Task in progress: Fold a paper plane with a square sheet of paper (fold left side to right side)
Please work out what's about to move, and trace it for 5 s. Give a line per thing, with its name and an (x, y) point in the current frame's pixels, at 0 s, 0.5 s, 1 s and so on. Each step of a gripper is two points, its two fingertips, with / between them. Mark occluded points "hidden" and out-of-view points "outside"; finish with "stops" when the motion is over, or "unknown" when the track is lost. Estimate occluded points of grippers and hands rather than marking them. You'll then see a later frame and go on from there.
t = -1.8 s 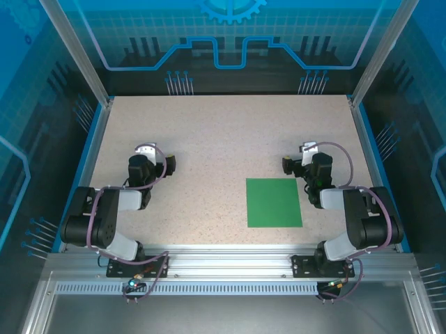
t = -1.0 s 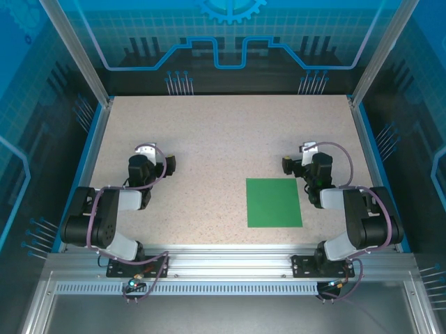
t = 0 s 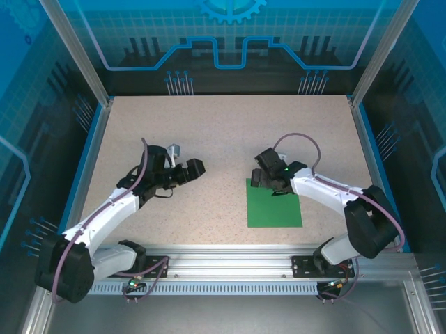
green square paper sheet: (274, 202) (274, 202) (260, 198) (247, 194) (238, 190) (234, 188) stops
robot's left gripper: (186, 176)/(203, 168) (185, 184)/(203, 175) (183, 184)/(201, 176) (180, 181)/(199, 174) (179, 181)/(199, 173) (194, 186)/(210, 179) (212, 195)/(225, 189) (212, 200)/(225, 195) (213, 201)/(224, 195) (214, 200)/(225, 194) (213, 194)/(225, 189)
robot's right gripper: (259, 179)/(283, 183) (261, 193)/(284, 198) (255, 197)/(277, 202) (229, 186)/(251, 193) (220, 182)/(242, 188) (233, 174)/(257, 178) (242, 172)/(265, 174) (237, 170)/(260, 170) (235, 175)/(257, 175) (233, 182)/(251, 181) (238, 183)/(245, 182)

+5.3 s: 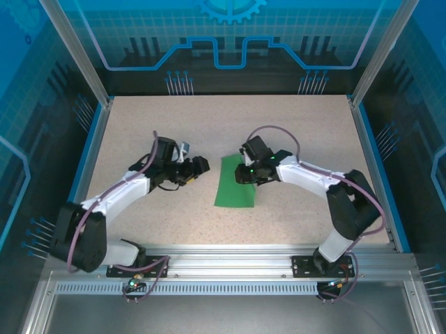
green square paper sheet: (236, 182) (238, 166) (238, 156) (237, 158) (234, 168) (229, 181) (226, 184) (227, 185) (230, 185) (232, 184) (235, 184)
robot's left gripper: (197, 176)/(209, 169) (195, 150)/(204, 147) (209, 144)/(214, 147) (214, 148)/(214, 148) (214, 157)/(214, 157) (208, 178)/(208, 178) (205, 177)/(205, 177) (207, 177)/(209, 175) (219, 176)/(227, 172) (225, 177)/(229, 175) (228, 175)/(228, 175)
robot's right gripper: (239, 178)/(244, 177) (245, 156)/(248, 155) (241, 155)/(243, 153) (241, 155)/(245, 152) (255, 160)/(271, 159) (256, 177)/(262, 178) (247, 181)/(248, 181) (244, 184)/(245, 184) (244, 184)/(245, 184) (244, 177)/(248, 178) (233, 172)/(241, 174)

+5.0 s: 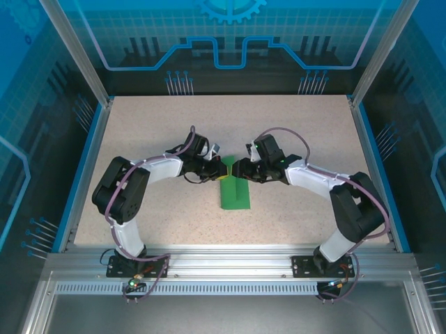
robot's left gripper: (228, 175)/(228, 175) (228, 175)/(228, 175) (220, 177)/(226, 174) (218, 181)/(228, 178) (222, 184)/(231, 181) stops
robot's right gripper: (233, 172)/(240, 174) (232, 178)/(236, 180) (239, 180)/(239, 180) (245, 183)/(246, 183) (246, 184)/(246, 184) (245, 183)/(250, 184) (259, 177)/(272, 180) (264, 175)/(283, 182) stops

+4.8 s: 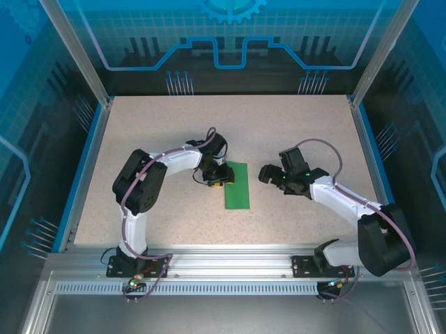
robot's left gripper: (222, 185)/(231, 184) (222, 185)/(231, 184) (221, 186)/(231, 184) (221, 186)/(231, 184) (218, 179)/(231, 177) (230, 178)/(234, 177) (232, 188)/(234, 187) (229, 190)/(231, 190) (218, 191)/(220, 190) (229, 185)/(231, 185) (231, 190)/(233, 190)
robot's right gripper: (264, 176)/(283, 184) (257, 181)/(269, 186) (248, 182)/(248, 182) (246, 186)/(246, 186) stops

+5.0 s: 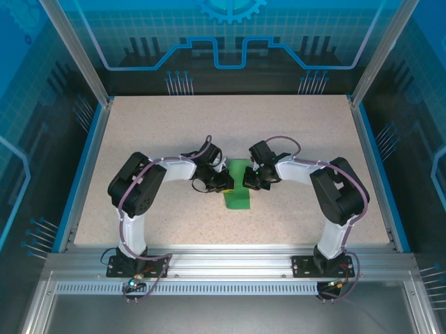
robot's left gripper: (231, 190)/(233, 190) (231, 190)/(233, 190) (231, 190)/(233, 190) (229, 194)/(231, 194) (225, 207)/(227, 206) (222, 217)/(224, 216) (224, 189)/(226, 188) (228, 193)/(230, 192) stops
robot's right gripper: (246, 186)/(246, 186) (242, 180)/(242, 180) (234, 178)/(235, 178) (235, 180)/(235, 180) (235, 181)/(235, 181) (235, 181)/(235, 181) (235, 181)/(235, 181) (235, 181)/(235, 181) (235, 175)/(239, 176) (240, 192)/(240, 192) (242, 202)/(243, 202)

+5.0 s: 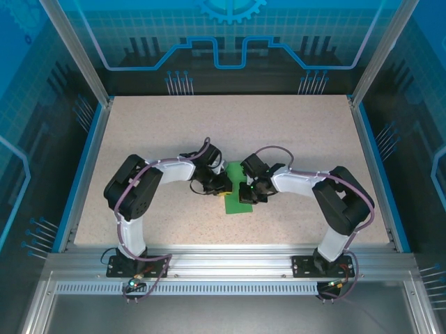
robot's left gripper: (229, 193)/(231, 193) (234, 185)/(234, 185) (232, 188)/(232, 188) (231, 187)/(232, 187) (226, 179)/(226, 179) (226, 170)/(226, 169) (221, 162)/(222, 161) (212, 157)/(217, 155) (223, 175)/(228, 174) (224, 183)/(229, 181) (225, 183)/(230, 182)
robot's right gripper: (242, 202)/(243, 202) (243, 201)/(243, 202) (243, 201)/(243, 202) (243, 202)/(243, 202) (243, 202)/(243, 202) (243, 202)/(243, 202) (242, 202)/(243, 202) (233, 198)/(237, 200) (237, 187)/(248, 189) (240, 193)/(253, 197) (238, 195)/(248, 198)

